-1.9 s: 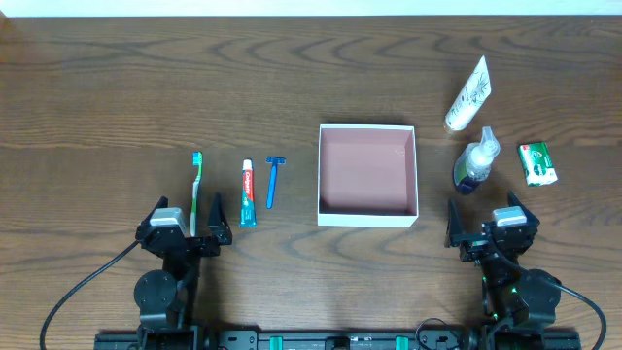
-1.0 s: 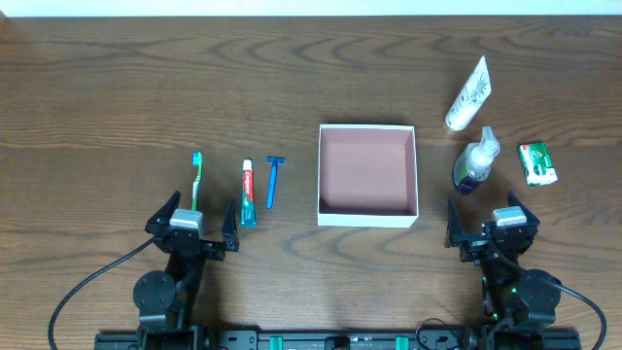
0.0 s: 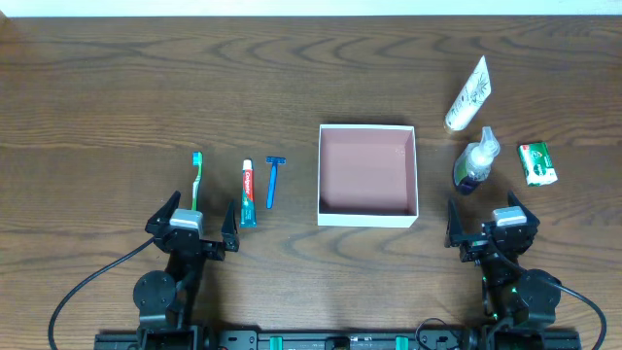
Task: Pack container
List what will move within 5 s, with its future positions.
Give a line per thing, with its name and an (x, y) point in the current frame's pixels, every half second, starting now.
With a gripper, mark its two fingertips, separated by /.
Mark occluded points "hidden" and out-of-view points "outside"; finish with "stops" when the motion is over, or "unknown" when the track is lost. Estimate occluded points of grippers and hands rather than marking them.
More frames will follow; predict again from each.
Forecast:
robot's left gripper: (179, 193)/(230, 201) (179, 193)/(230, 201) (181, 191)/(232, 200) (155, 179)/(216, 188) (146, 160)/(207, 161) (142, 168)/(197, 158) (163, 175)/(212, 166) (164, 190)/(209, 178) (168, 189)/(212, 178) (170, 192)/(213, 182) (173, 194)/(216, 186)

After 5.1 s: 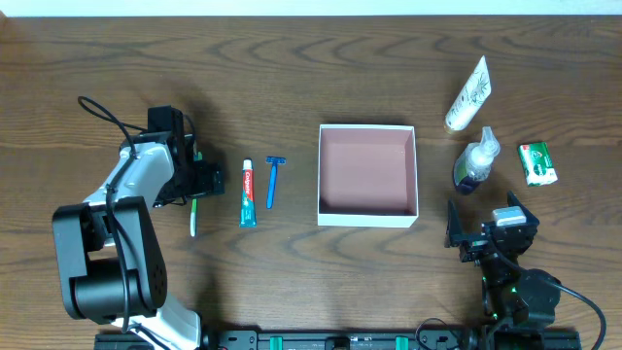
green and white toothbrush: (195, 193) (195, 193) (195, 193) (195, 193) (192, 178) (234, 121) (322, 140) (347, 152) (346, 155) (343, 159) (341, 163)
robot's left gripper: (173, 194)/(216, 186) (173, 194)/(216, 186) (175, 196)/(216, 188) (188, 193)/(202, 190) (192, 186)/(193, 185) (214, 111)/(215, 110) (327, 144)/(328, 145) (347, 152)/(348, 152) (344, 154)/(345, 154) (342, 153)/(343, 153) (339, 158)/(340, 158)

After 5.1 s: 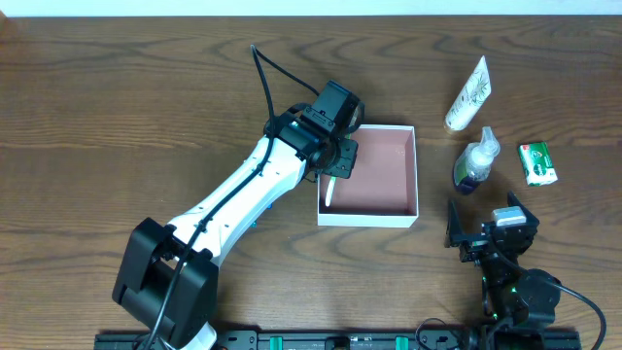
green and white toothbrush: (340, 163) (345, 170) (342, 173) (340, 174) (337, 177) stops
robot's left gripper: (339, 158)/(340, 158) (346, 164)/(347, 164) (341, 169)/(342, 169) (339, 171)/(340, 172) (337, 171)/(341, 173) (338, 170)/(342, 172) (342, 148)/(351, 151) (253, 134)/(264, 135) (226, 167)/(245, 166) (228, 182)/(246, 182) (233, 188)/(250, 188)

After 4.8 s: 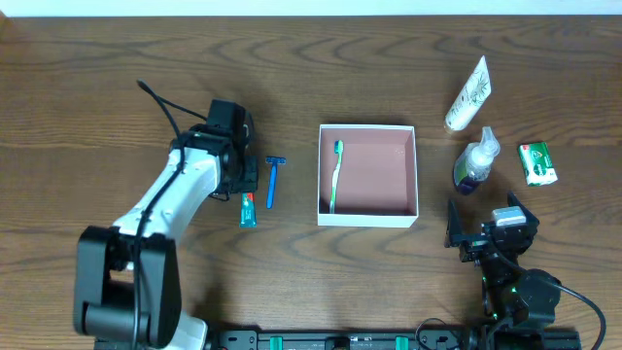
Colgate toothpaste tube: (248, 193) (248, 193) (248, 193) (247, 193) (246, 193) (249, 163) (301, 156) (322, 156) (332, 157) (338, 158) (337, 163)
robot's left gripper: (231, 181)/(248, 180) (234, 187)/(251, 187) (237, 188)/(253, 187) (237, 190)/(253, 190) (245, 190)/(246, 190) (245, 168)/(246, 168) (300, 149)/(301, 150) (338, 160)/(339, 161) stops

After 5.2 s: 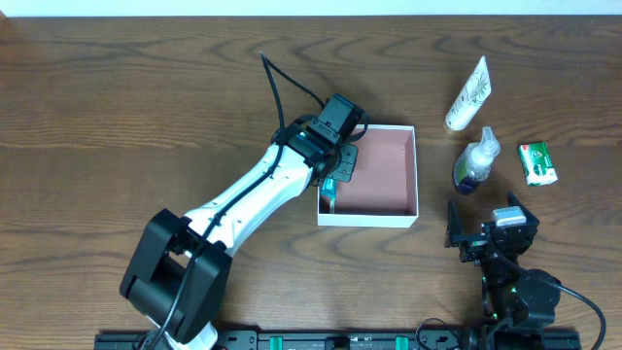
Colgate toothpaste tube: (336, 165) (339, 175) (343, 178) (347, 180) stops
robot's left gripper: (336, 158)/(337, 158) (338, 167)/(339, 167) (333, 164)/(338, 165) (333, 164)/(339, 165) (338, 149)/(349, 152) (269, 135)/(282, 135) (260, 161)/(272, 161) (255, 166)/(267, 167) (259, 176)/(270, 177) (262, 177)/(273, 178) (264, 177)/(276, 178)

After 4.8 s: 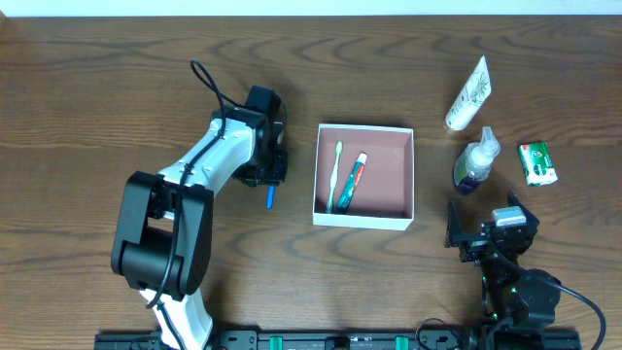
blue razor: (273, 181) (273, 181) (272, 180) (293, 165) (330, 141) (335, 153) (335, 160) (334, 164) (333, 168) (328, 170) (326, 171)
robot's left gripper: (264, 177)/(275, 178) (265, 181)/(276, 182) (270, 182)/(271, 182) (276, 144)/(278, 144) (328, 143)/(329, 143) (332, 155)/(334, 155) (334, 162)/(335, 162) (337, 169)/(338, 169) (331, 168)/(336, 168) (328, 166)/(337, 168) (334, 159)/(344, 161)

